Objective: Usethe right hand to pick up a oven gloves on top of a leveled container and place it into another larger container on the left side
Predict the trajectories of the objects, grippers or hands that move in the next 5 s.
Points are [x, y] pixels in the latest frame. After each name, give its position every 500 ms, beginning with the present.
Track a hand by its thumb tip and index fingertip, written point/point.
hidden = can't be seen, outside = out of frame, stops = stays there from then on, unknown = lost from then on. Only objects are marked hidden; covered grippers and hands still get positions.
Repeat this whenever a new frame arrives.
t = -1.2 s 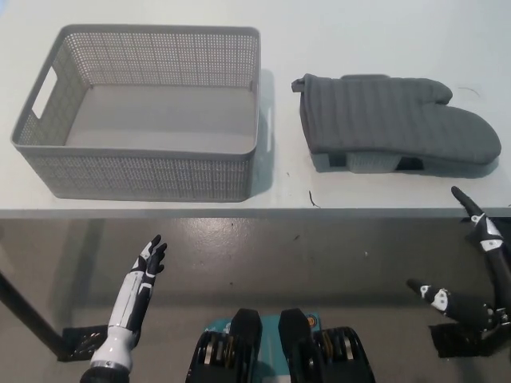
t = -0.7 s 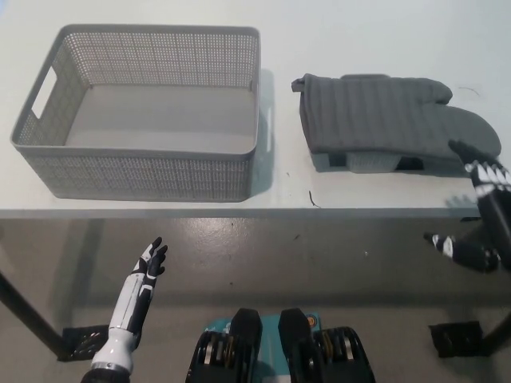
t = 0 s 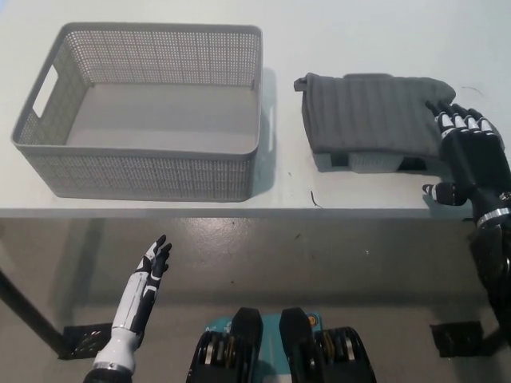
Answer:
gray oven mitt: [394, 119] [394, 119] [394, 119] [398, 114] [407, 93] [395, 21] [316, 6] [194, 15] [129, 28] [132, 94] [153, 118]
left robot hand: [162, 253]/[164, 235] [166, 259]/[168, 242] [171, 267]/[173, 249] [171, 269]/[174, 251] [168, 265]/[171, 247] [170, 263]/[172, 244] [171, 262]/[174, 243] [175, 265]/[178, 244] [182, 270]/[184, 244] [184, 273]/[186, 247] [185, 274]/[187, 250]
right robot hand: [423, 188]/[426, 103] [418, 188]/[421, 104] [401, 162]/[398, 97] [411, 134]/[403, 108] [427, 105]/[418, 82] [420, 31]/[411, 2] [347, 18]/[340, 0] [238, 24]/[223, 3] [173, 38]/[154, 12] [189, 101]/[192, 18] [182, 10]/[209, 0]

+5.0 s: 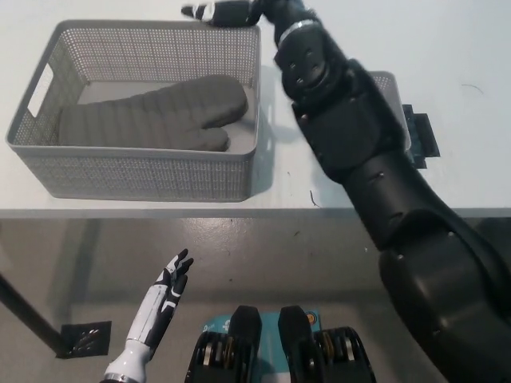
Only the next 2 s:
left robot hand: [185, 274]/[187, 250] [185, 276]/[187, 251] [186, 278]/[187, 255] [187, 270]/[189, 246] [188, 260]/[190, 235]
right robot hand: [182, 10]/[209, 0] outside [415, 70]/[468, 40] [426, 220]/[473, 136] [372, 289]/[417, 190]

